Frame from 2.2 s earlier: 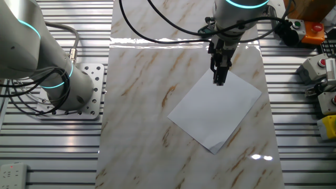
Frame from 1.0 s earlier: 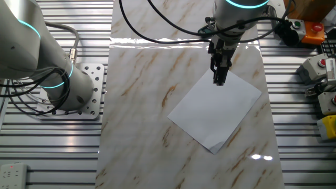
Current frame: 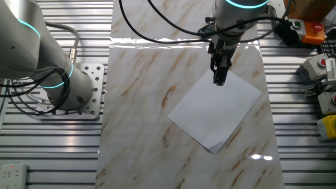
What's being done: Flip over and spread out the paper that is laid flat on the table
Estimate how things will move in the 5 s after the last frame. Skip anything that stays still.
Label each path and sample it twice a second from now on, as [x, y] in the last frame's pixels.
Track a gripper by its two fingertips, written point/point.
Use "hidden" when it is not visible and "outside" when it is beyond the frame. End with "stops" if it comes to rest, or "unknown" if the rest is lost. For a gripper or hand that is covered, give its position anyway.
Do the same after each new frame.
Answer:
gripper: [214, 54]/[216, 82] [214, 54]/[216, 81] [212, 61]/[215, 77] [214, 68]/[214, 70] [214, 69]/[214, 69] [214, 69]/[214, 69] [214, 71]/[214, 71] [216, 95]/[216, 95] [219, 110]/[219, 110] [224, 120]/[224, 120] [228, 126]/[228, 126]

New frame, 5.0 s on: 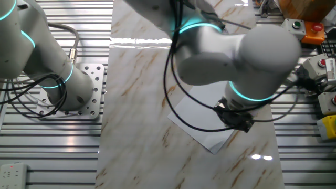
gripper: [228, 126]/[228, 126] [230, 128]/[230, 128] [232, 129]/[232, 129] [231, 131]/[231, 131] [232, 135]/[232, 135] [232, 137]/[232, 137] [230, 140]/[230, 140] stops

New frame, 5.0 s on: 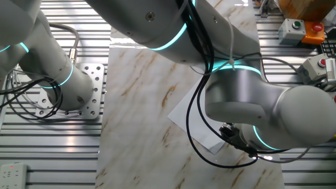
gripper: [227, 140]/[230, 142] [225, 139]/[230, 143] [225, 140]/[229, 143] [224, 140]/[229, 143] [224, 140]/[229, 143] [222, 139]/[230, 144] [221, 138]/[230, 145] [220, 138]/[229, 145] [219, 138]/[228, 145] stops

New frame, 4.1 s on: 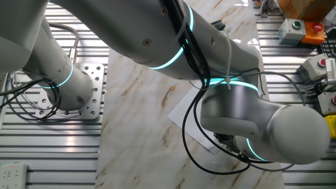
gripper: [219, 138]/[228, 145] [218, 138]/[227, 145] [217, 138]/[226, 145] [216, 138]/[225, 146] [215, 138]/[224, 145] [216, 138]/[224, 146] [219, 141]/[221, 143] [220, 142]/[220, 142] [222, 141]/[222, 141] [224, 138]/[224, 138] [224, 134]/[224, 134]

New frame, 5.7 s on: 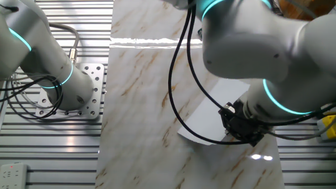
white paper sheet: [222, 109] [224, 109] [227, 110] [229, 109] [227, 108] [226, 106] [226, 107] [227, 107] [232, 114] [237, 121] [239, 129]
gripper: [228, 133]/[228, 133] [229, 131]/[229, 131] [229, 125]/[229, 125] [230, 124]/[230, 124] [230, 124]/[230, 124] [230, 125]/[230, 125] [230, 125]/[230, 125] [232, 126]/[232, 126] [239, 126]/[239, 126] [234, 130]/[234, 130] [227, 129]/[227, 129]

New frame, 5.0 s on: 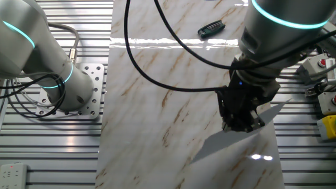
white paper sheet: [239, 129] [237, 125] [236, 125] [236, 124] [234, 123] [233, 120] [233, 118] [233, 117] [233, 117] [235, 117] [236, 117]
gripper: [227, 129]/[227, 129] [225, 121]/[225, 121] [223, 120]/[223, 120] [222, 119]/[222, 119] [220, 119]/[220, 119] [219, 116]/[219, 116] [218, 115]/[218, 115] [218, 113]/[218, 113] [218, 113]/[218, 113] [218, 111]/[218, 111] [218, 110]/[218, 110]

